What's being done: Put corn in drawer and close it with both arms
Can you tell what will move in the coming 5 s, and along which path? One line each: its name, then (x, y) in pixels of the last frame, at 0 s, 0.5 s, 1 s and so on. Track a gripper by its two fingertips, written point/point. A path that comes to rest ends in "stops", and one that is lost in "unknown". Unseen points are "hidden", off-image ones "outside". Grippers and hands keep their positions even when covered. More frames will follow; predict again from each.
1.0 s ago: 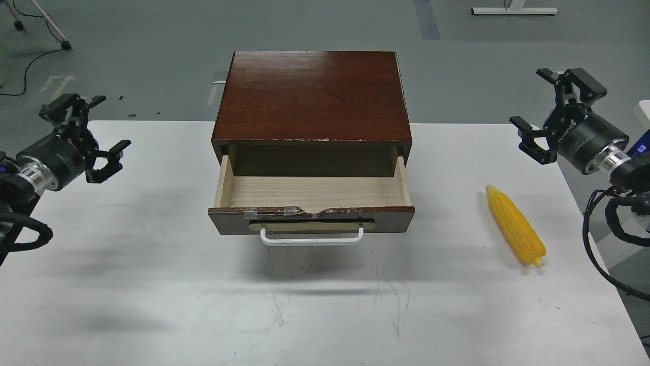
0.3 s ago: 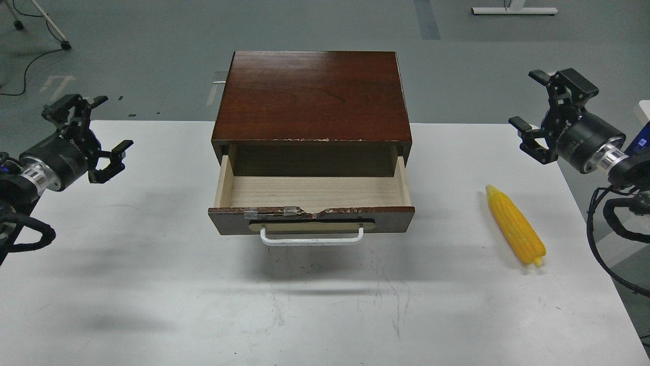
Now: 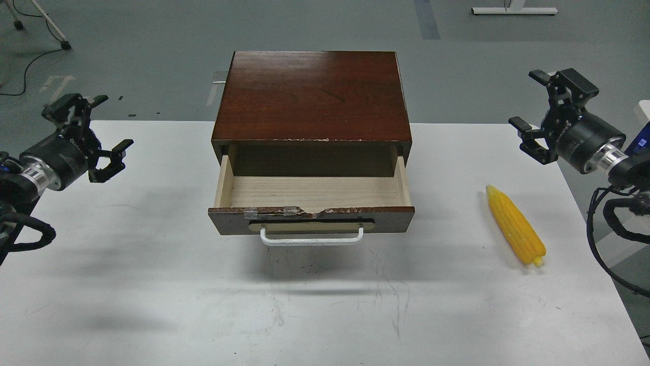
yellow corn cob: (516, 226) (516, 226) (516, 226) (516, 226) (515, 224) (501, 196) (423, 61) (270, 157) (287, 195) stops
robot's left gripper: (98, 93)/(125, 134) (98, 93)/(125, 133) (98, 93)/(125, 133) (98, 94)/(125, 134) (98, 105)/(123, 145) (96, 111)/(121, 150) (95, 111)/(120, 150) (83, 112)/(108, 151) (70, 112)/(96, 152) (42, 92)/(70, 133) outside/(105, 21)
robot's right gripper: (535, 75)/(514, 118) (536, 73)/(515, 116) (528, 80)/(513, 123) (498, 180)/(529, 186) (504, 218)/(515, 217) (505, 199)/(505, 199) (394, 43)/(394, 43) (282, 182)/(283, 130) (289, 181)/(292, 129) (303, 11)/(337, 3) (482, 66)/(474, 107)

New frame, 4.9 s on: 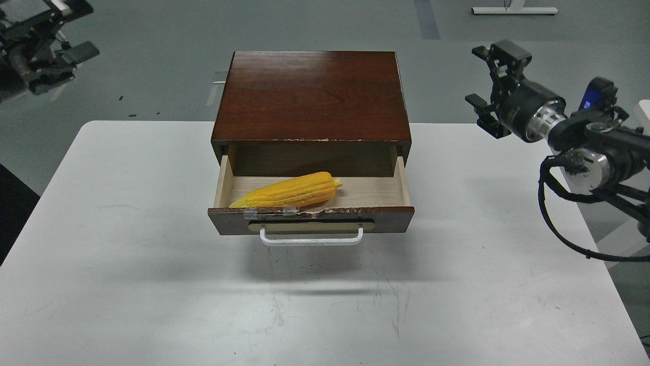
yellow corn cob: (288, 192) (288, 192) (288, 192) (288, 192) (288, 191) (288, 191) (287, 185) (286, 171) (285, 156) hidden hidden
wooden drawer with white handle: (312, 194) (312, 194) (312, 194) (312, 194) (312, 194) (312, 193) (311, 190) (311, 178) (311, 166) (311, 159) (311, 158)
robot's left gripper: outside/(91, 39) (276, 88)/(276, 88) (280, 230)/(280, 230) (289, 272)/(289, 272) (299, 257)/(299, 257) (298, 254)/(298, 254) (293, 239)/(293, 239) (294, 224)/(294, 224) (298, 200)/(298, 200) (297, 182)/(297, 182) (302, 174)/(283, 182)
robot's right gripper: (478, 49)/(470, 92) (504, 93)/(496, 132) (521, 110)/(518, 146) (506, 84)/(499, 122) (515, 75)/(495, 112) (519, 84)/(499, 121) (517, 86)/(498, 123) (519, 87)/(500, 124) (520, 90)/(501, 126) stops

